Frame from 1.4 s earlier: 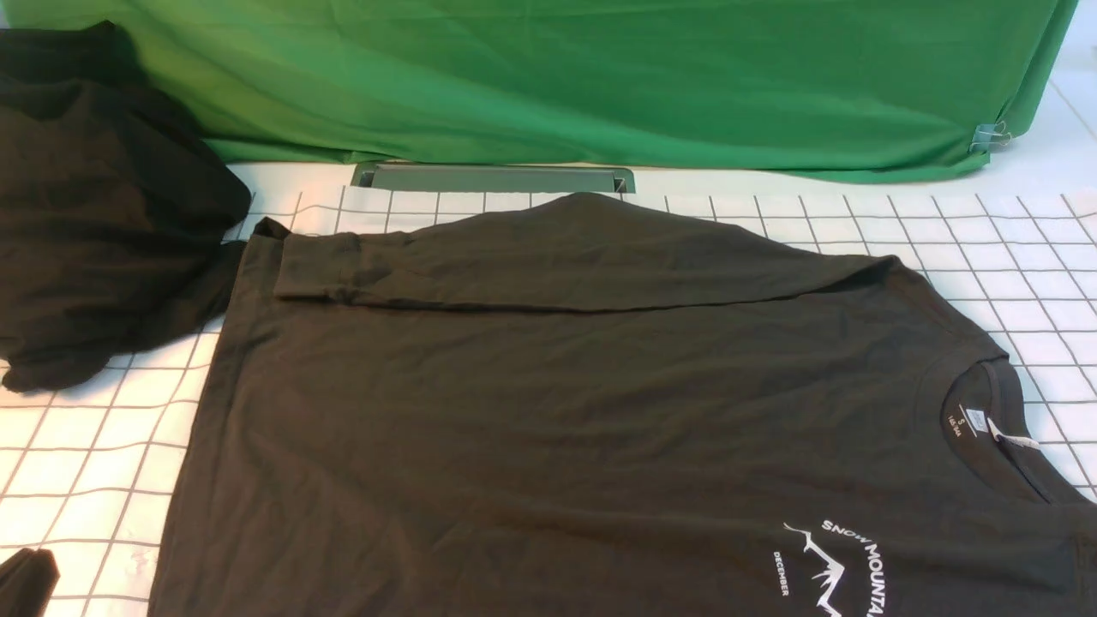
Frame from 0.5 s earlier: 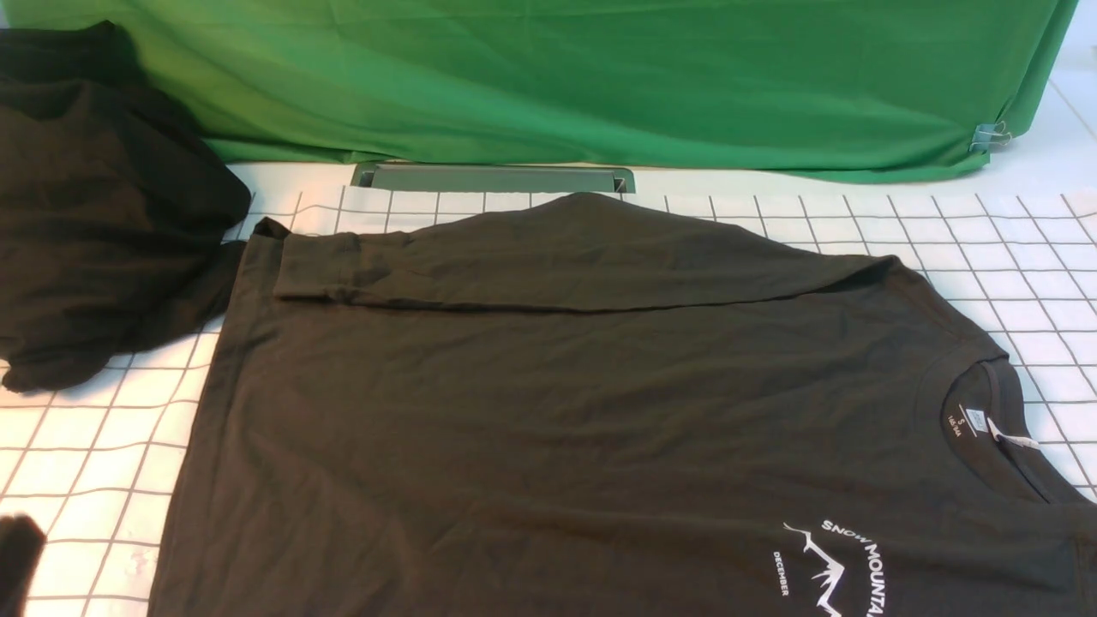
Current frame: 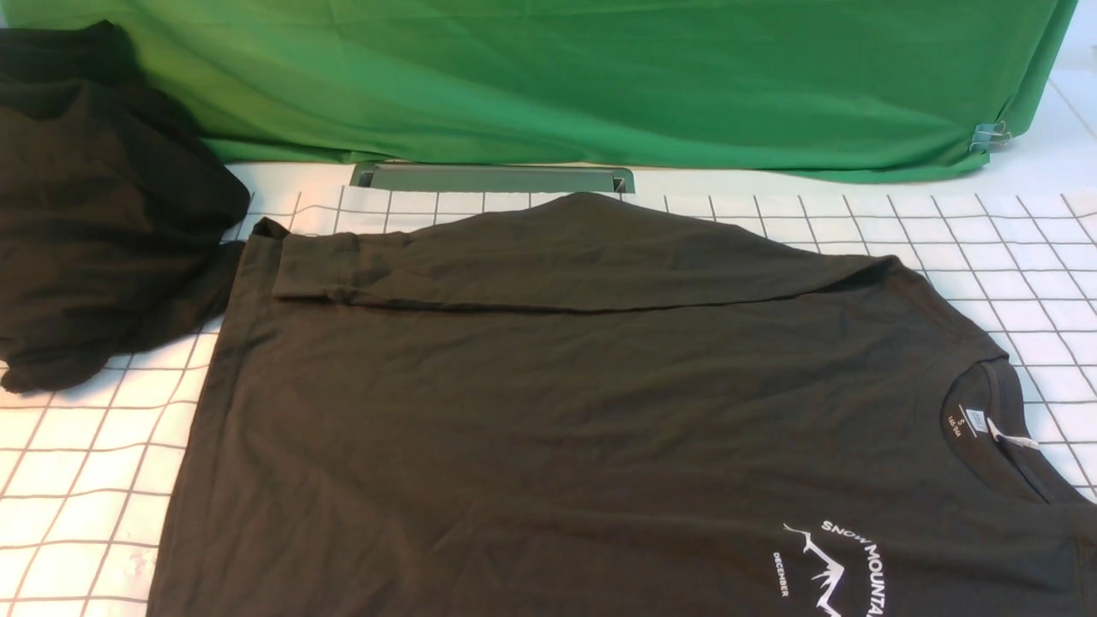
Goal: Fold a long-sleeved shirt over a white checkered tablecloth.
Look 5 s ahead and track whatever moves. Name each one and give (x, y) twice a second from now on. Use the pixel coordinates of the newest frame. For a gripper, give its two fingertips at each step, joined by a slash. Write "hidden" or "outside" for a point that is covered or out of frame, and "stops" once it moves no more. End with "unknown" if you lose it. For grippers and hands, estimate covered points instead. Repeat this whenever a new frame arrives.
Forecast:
robot's left gripper: outside (82, 355)/(84, 354) outside outside outside outside (271, 501)/(278, 503) (243, 297)/(249, 297) (242, 335)/(247, 335) (247, 332)/(253, 332) (243, 356)/(248, 356)
robot's right gripper: outside outside outside (986, 415)/(987, 414) (940, 419)/(941, 418) (940, 419)/(941, 418) (940, 419)/(941, 418) (970, 509)/(971, 509) outside outside outside

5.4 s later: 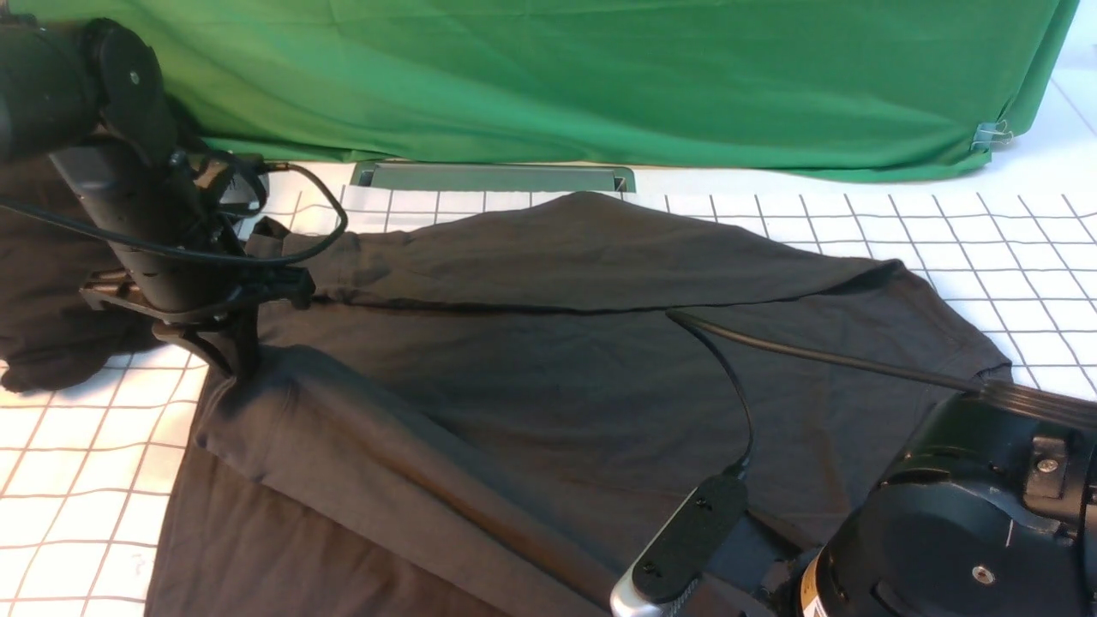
robot's left gripper: (242, 364)/(248, 364) (186, 335)/(256, 338) (245, 292)/(308, 291) (272, 277)/(327, 273) (290, 287)/(319, 285) (289, 249)/(293, 249) (282, 277)/(324, 276) (301, 275)/(319, 274) (308, 244)/(311, 244) (250, 287)/(253, 287) (223, 465)/(226, 465)
robot's right gripper: outside outside outside/(754, 575) (706, 577)/(749, 526) (703, 571)/(746, 522) (705, 566)/(749, 520) (710, 572)/(756, 527) (705, 566)/(752, 522) (714, 555)/(760, 511) (850, 448)/(894, 425) (846, 437)/(889, 415)

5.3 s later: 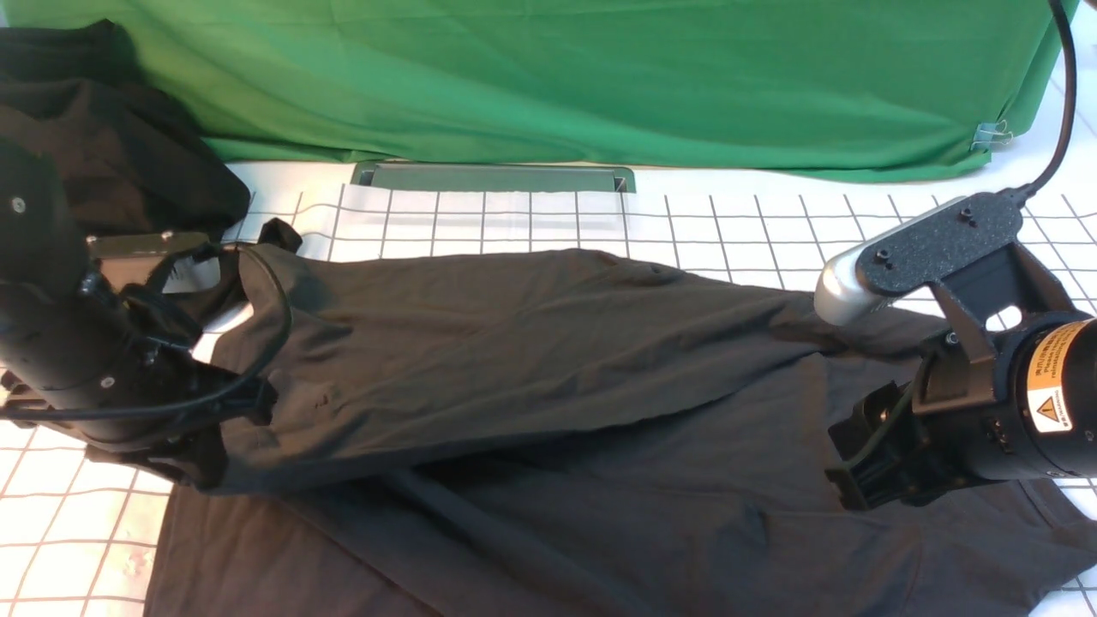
dark long-sleeved shirt: (578, 458) (578, 458) (578, 458) (576, 457) (564, 452) (550, 446) stops
robot's left gripper: (196, 465)/(216, 465) (100, 328)/(193, 333) (211, 255)/(275, 260) (250, 278)/(302, 278) (243, 230)/(245, 230) (190, 199)/(240, 217) (171, 322)/(176, 322) outside outside outside outside
robot's right gripper: (846, 437)/(889, 414) (845, 436)/(887, 414) (844, 435)/(887, 413) (864, 459)/(907, 436) (866, 462)/(909, 439) (862, 467)/(905, 446) (840, 464)/(883, 444) (808, 442)/(850, 421) (807, 440)/(848, 419) (787, 606)/(812, 563) outside

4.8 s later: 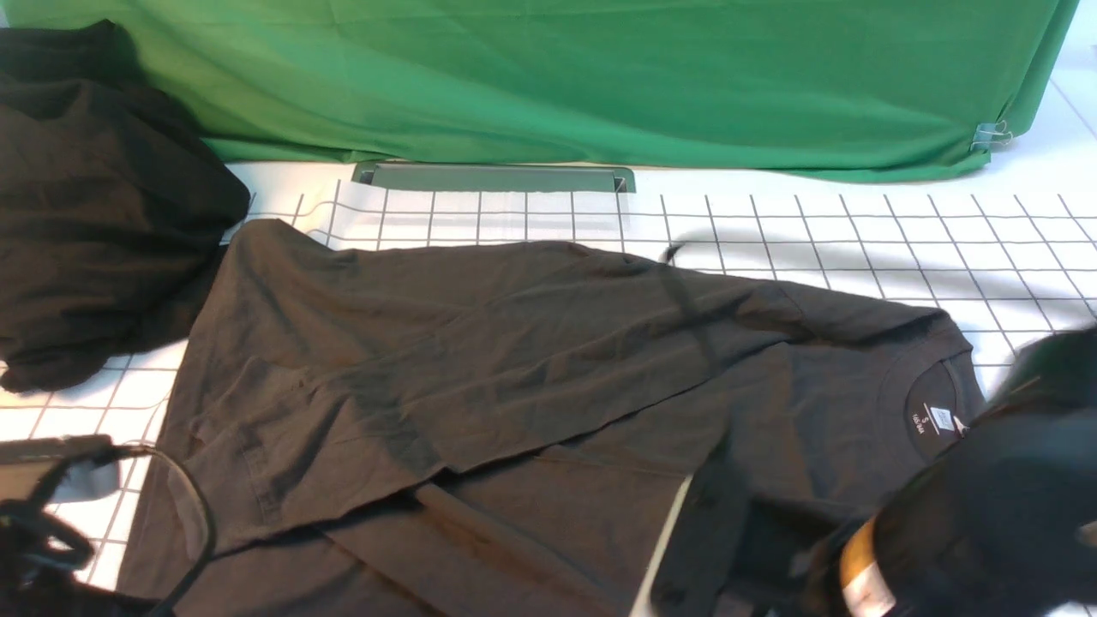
dark long-sleeved shirt: (550, 446) (548, 447) (566, 466) (554, 426) (541, 384) (544, 386) (545, 389) (545, 389) (550, 387) (565, 379) (566, 376)
robot's left gripper: outside outside outside (149, 303)/(151, 303) (196, 229)/(197, 229) (171, 232)/(199, 230) (219, 228)/(226, 228) (293, 443)/(293, 443) (268, 477)/(269, 477) stops
robot's right gripper: outside outside outside (774, 397)/(777, 394) (695, 274)/(697, 272) (663, 282)/(689, 265) (763, 206)/(770, 203) (893, 374)/(929, 364) (882, 405)/(891, 402) (919, 326)/(919, 326) (912, 293)/(917, 291)

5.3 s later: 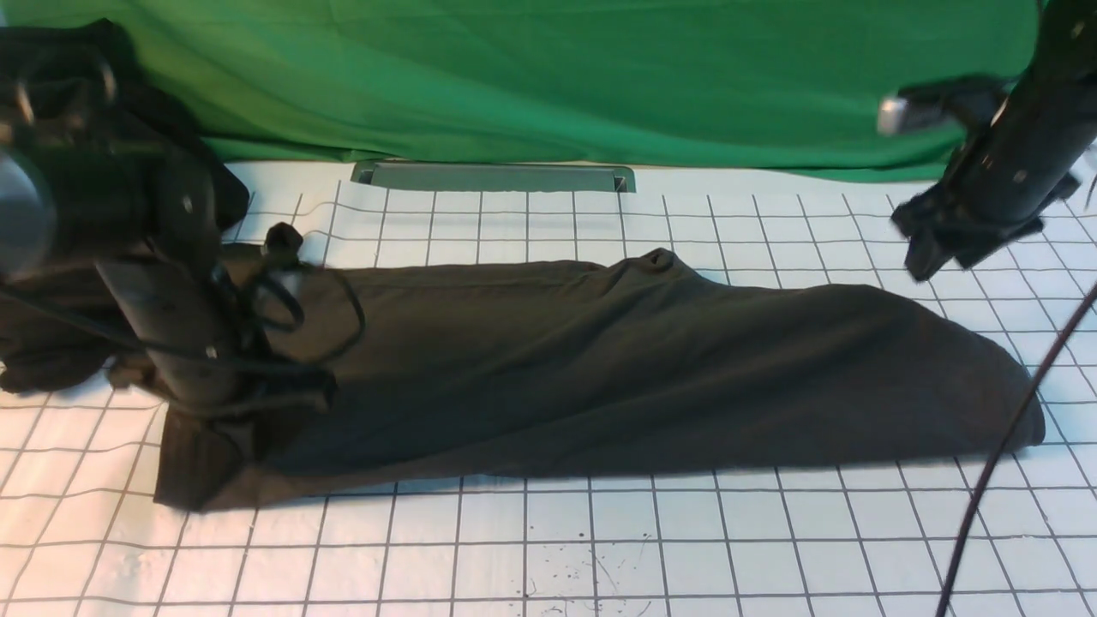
robot's left gripper: (260, 440)/(260, 440) (211, 213)/(219, 213) (236, 274)/(282, 274) (240, 228)/(241, 229) (214, 214)/(229, 218) (144, 169)/(168, 173) (312, 309)/(312, 309) (304, 415)/(305, 415) (298, 417)/(298, 417) (261, 286)/(262, 286) (238, 183)/(255, 184)
robot's right gripper: (916, 265)/(957, 257) (997, 241)/(1003, 240) (1013, 317)/(1021, 316) (1012, 313)/(1022, 311) (1007, 312)/(1026, 309) (1043, 372)/(1094, 364) (1021, 409)/(1075, 410) (979, 446)/(1016, 447) (1047, 463)/(1054, 462) (1073, 454)/outside outside

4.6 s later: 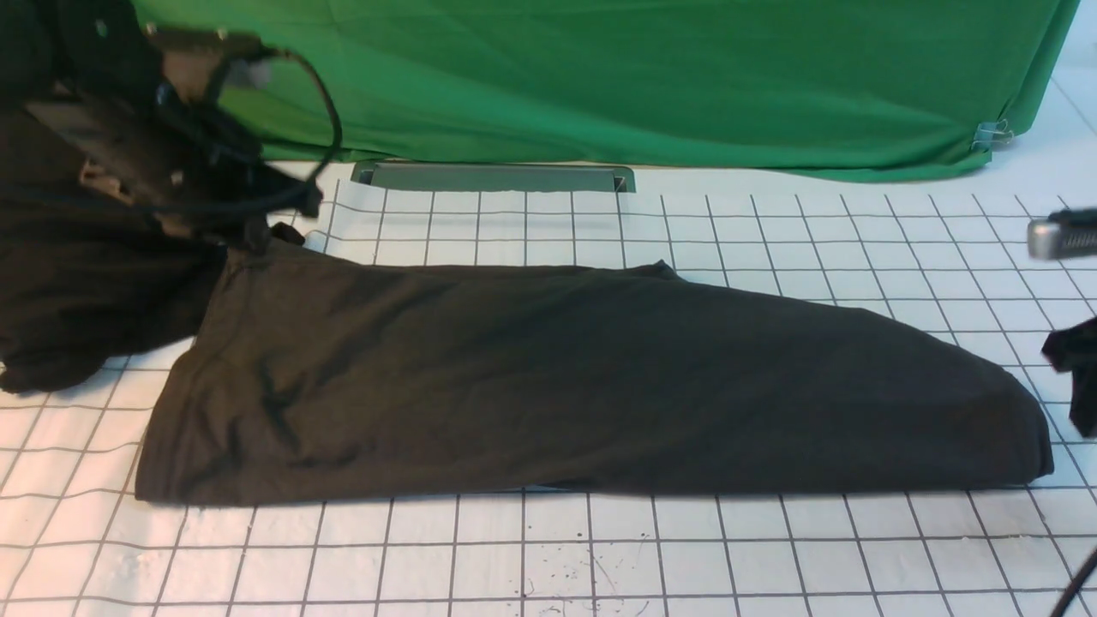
dark long-sleeved shirt: (562, 389) (562, 389) (560, 387) (540, 371) (527, 362) (538, 370) (566, 379) (599, 387) (615, 394) (563, 391) (511, 388)
robot's left gripper: (259, 238)/(260, 238) (229, 197)/(261, 200) (236, 261)/(272, 263) (223, 188)/(226, 189) (201, 197)/(226, 200) (120, 101)/(173, 107) (265, 231)/(265, 231) (286, 445)/(286, 445) (211, 346)/(212, 346) (178, 335)/(179, 335) (119, 331)/(119, 331)
robot's right gripper: (1086, 431)/outside outside outside outside outside (1041, 335)/outside (968, 397)/(1044, 404) (965, 433)/(990, 435) outside (950, 268)/(954, 268) (511, 260)/(514, 259)

